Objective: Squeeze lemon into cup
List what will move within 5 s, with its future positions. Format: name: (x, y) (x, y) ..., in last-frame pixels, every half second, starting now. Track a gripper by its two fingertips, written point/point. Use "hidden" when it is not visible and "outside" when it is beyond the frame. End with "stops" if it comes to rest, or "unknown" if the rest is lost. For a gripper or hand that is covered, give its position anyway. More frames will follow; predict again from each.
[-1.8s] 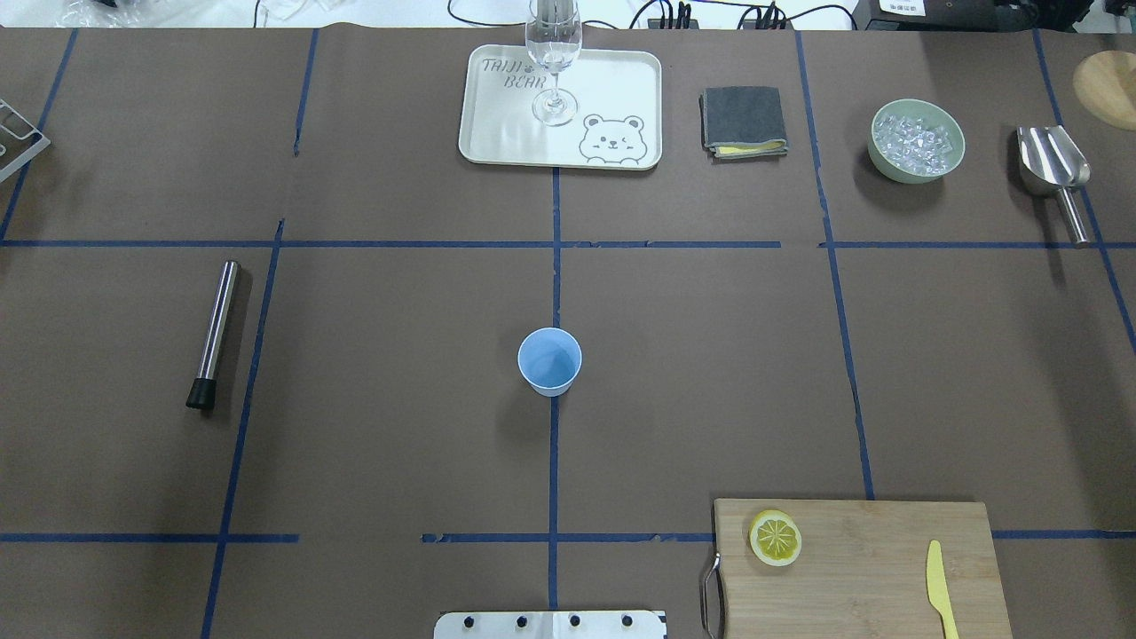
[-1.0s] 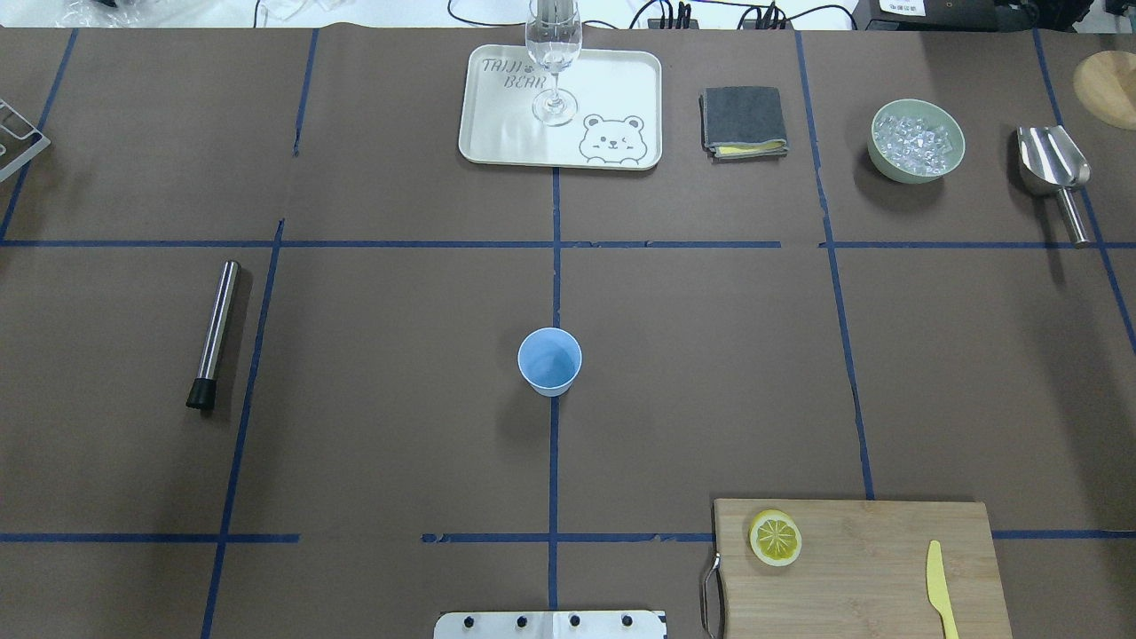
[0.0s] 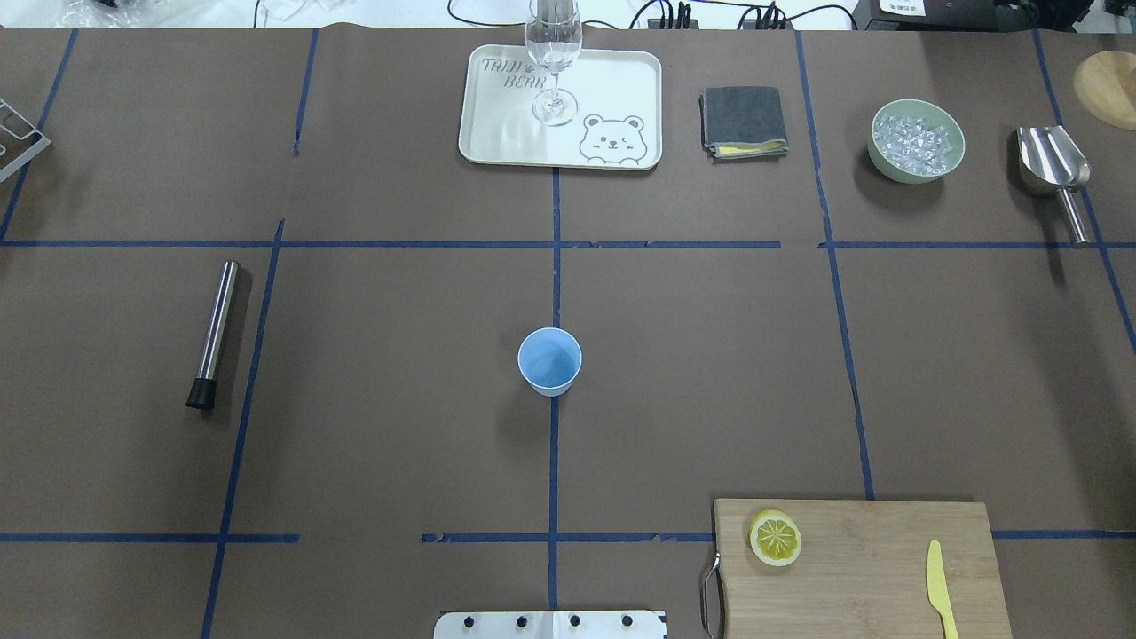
robot's left gripper: outside outside outside outside/(10, 197) outside/(18, 219) outside outside outside outside stops
robot's right gripper: outside outside outside (1055, 256)/(1119, 251) (962, 300)/(1025, 296) (921, 361)/(986, 350) (883, 405)/(950, 396) (821, 455)/(896, 449) (760, 495)/(837, 489) (751, 517)/(826, 511) (733, 528)/(806, 522)

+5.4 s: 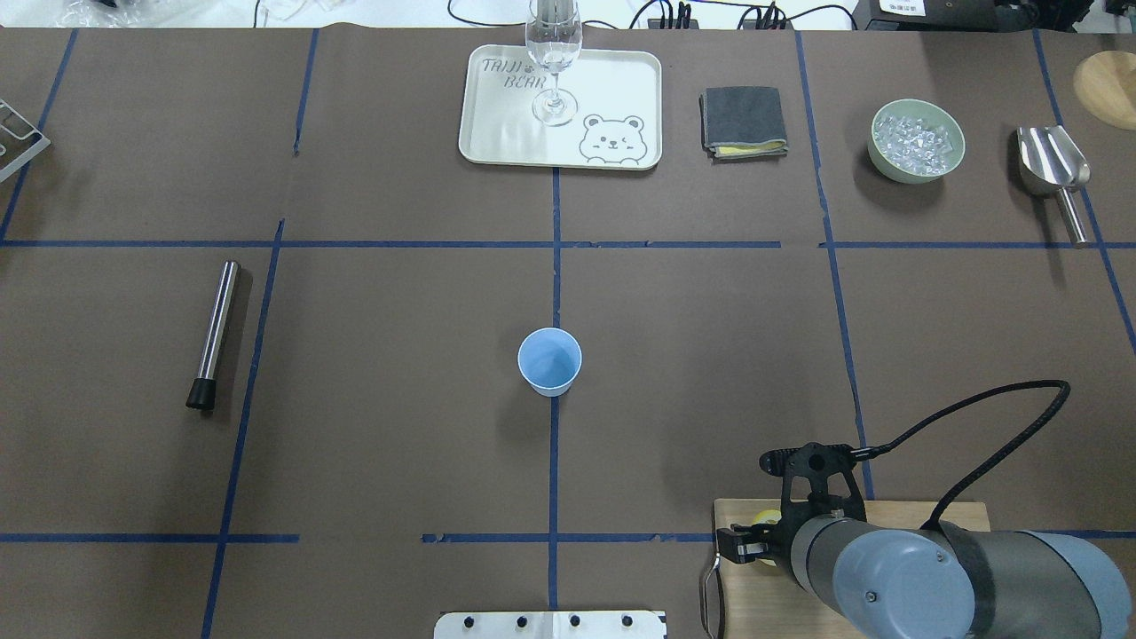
lemon slice: (776, 538) (776, 538) (776, 538) (775, 538) (772, 538) (772, 538) (769, 538) (758, 530) (741, 516) (686, 470) (629, 417)
robot's right gripper: (737, 533)/(808, 526) (740, 533)/(806, 528) (743, 534)/(804, 529) (745, 535)/(801, 530) (747, 536)/(797, 532) (747, 536)/(793, 532) (745, 538)/(785, 534) (746, 530)/(783, 528) (719, 513)/(757, 512) (665, 470)/(705, 470) (613, 404)/(653, 406)

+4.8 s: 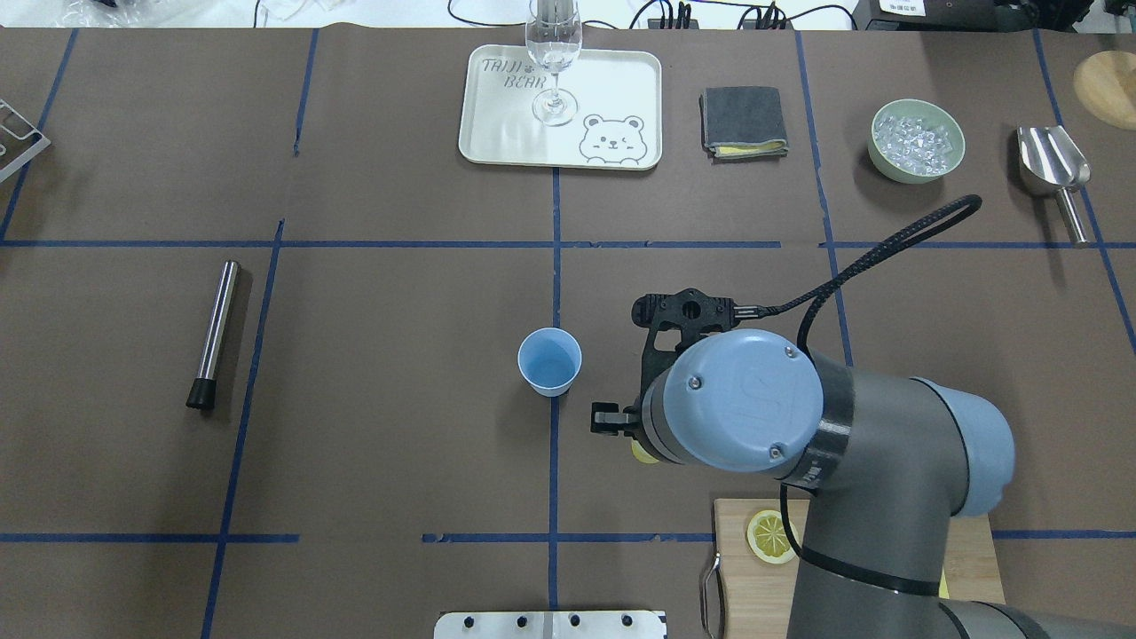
lemon slice: (651, 440) (591, 377) (555, 340) (550, 344) (550, 358) (550, 367) stops
robot's left gripper: outside outside outside outside outside outside outside outside outside outside (24, 202)/(75, 207)
robot's right gripper: (632, 427)/(671, 429) (572, 362)/(611, 365) (533, 325)/(570, 328) (533, 332)/(572, 334) (524, 347)/(575, 349) (522, 347)/(576, 349) (591, 293)/(668, 288) (781, 231)/(851, 209) (1048, 232)/(1116, 204) outside outside

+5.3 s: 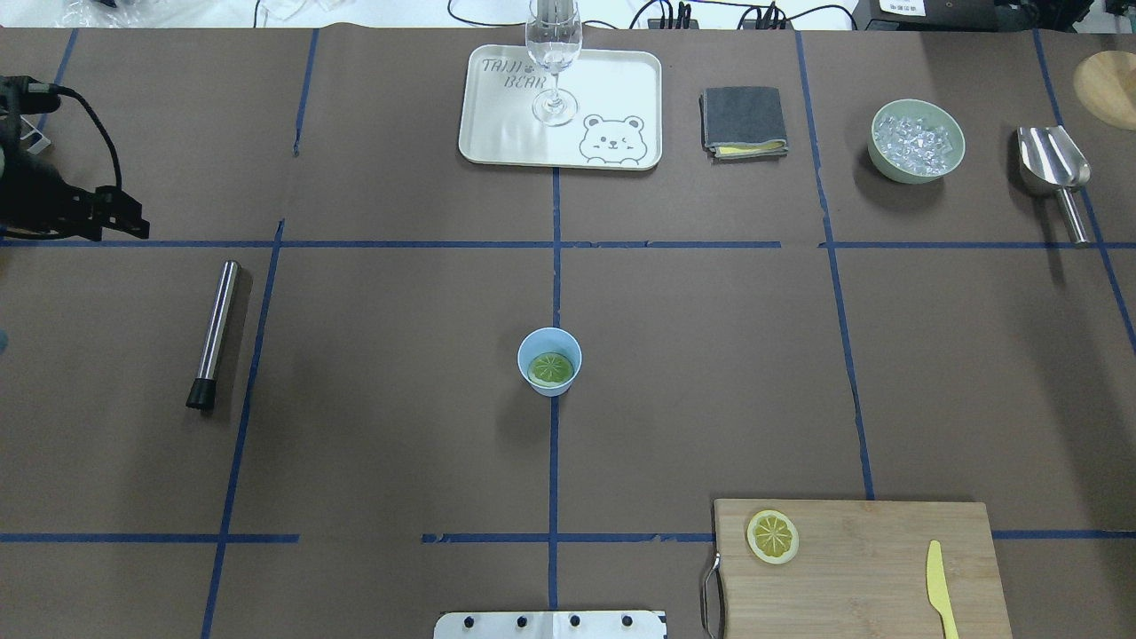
steel muddler with black tip: (215, 335) (215, 335) (215, 335) (216, 335) (218, 335) (230, 299) (250, 240) (323, 221) (405, 208) (475, 210) (508, 257)
robot's left gripper: (102, 234)/(147, 232) (188, 281)/(230, 282) (205, 292)/(242, 294) (214, 293)/(244, 295) (224, 303)/(249, 305) (231, 298)/(249, 300) (260, 207)/(278, 215) (329, 107)/(346, 118) (387, 83)/(403, 100) (494, 171)/(507, 194) (529, 248)/(538, 275)

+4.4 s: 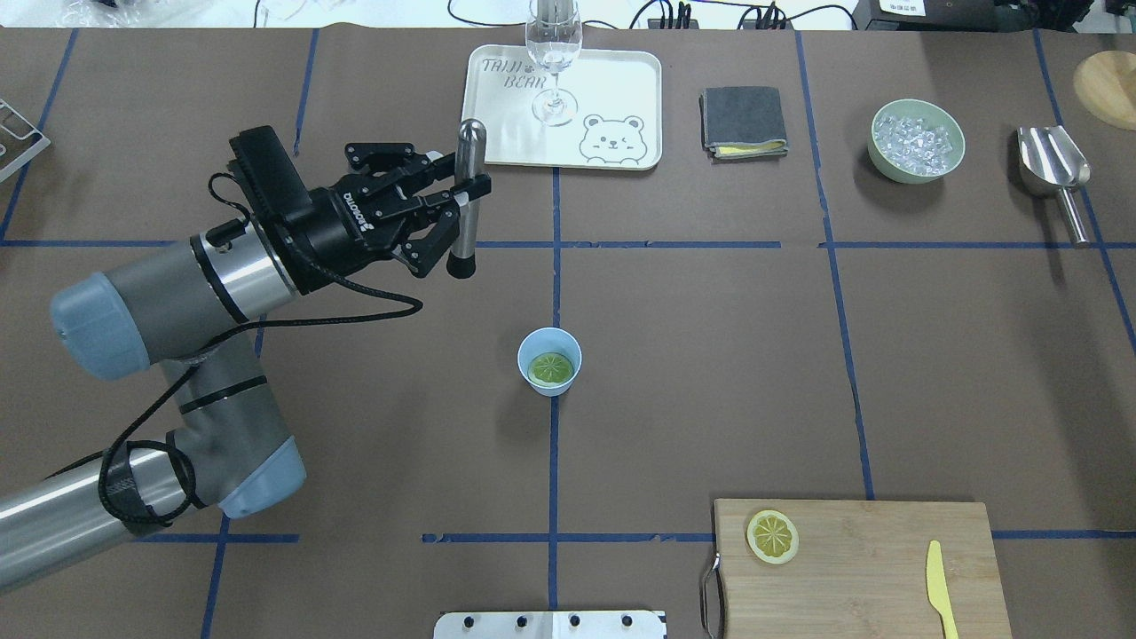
steel muddler with black tip: (467, 199) (500, 246) (534, 293) (547, 317) (551, 332) (548, 338) (549, 340) (556, 335) (555, 291) (554, 247) (440, 229)
robot's left gripper: (477, 156)/(491, 178) (523, 226)/(532, 252) (554, 278)/(562, 304) (561, 284)/(570, 309) (566, 306)/(576, 329) (562, 311)/(571, 334) (563, 317)/(573, 339) (568, 305)/(578, 328) (572, 249)/(584, 272) (575, 202)/(590, 221) (460, 183)/(476, 193)

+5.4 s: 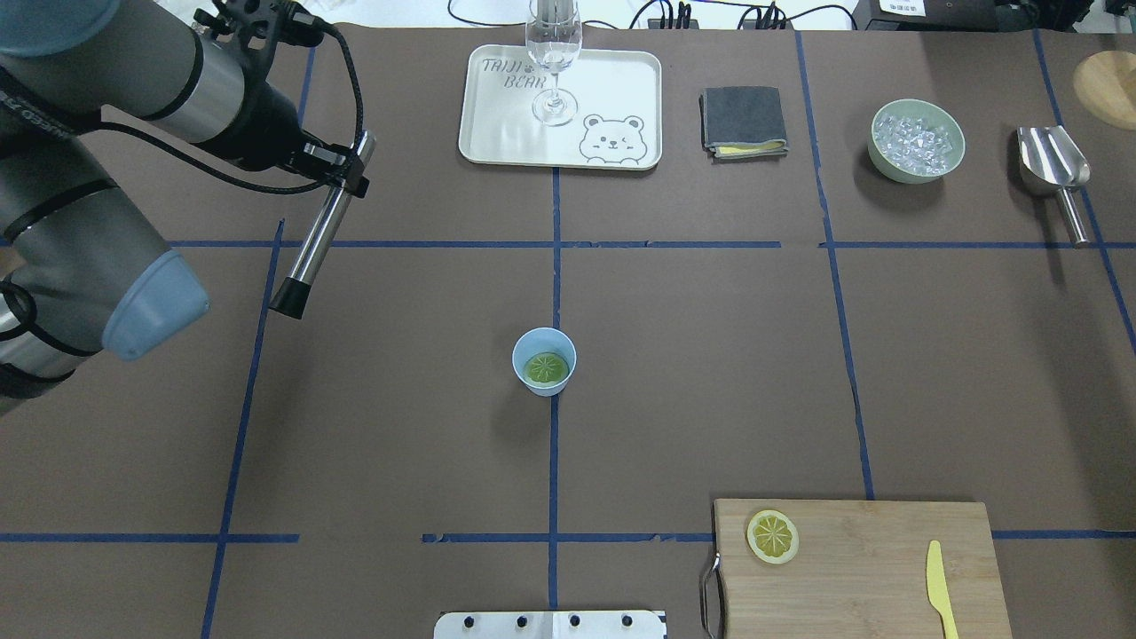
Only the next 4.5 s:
steel muddler with black tip: (325, 227) (232, 248) (183, 269) (193, 288) (206, 307) (210, 318) stops
robot's left gripper: (343, 184)/(362, 189) (238, 208)/(259, 209) (184, 234)/(206, 234) (193, 254)/(213, 256) (211, 275)/(231, 277) (218, 286)/(238, 289) (214, 288)/(237, 291) (193, 266)/(258, 275) (75, 211)/(147, 219) outside

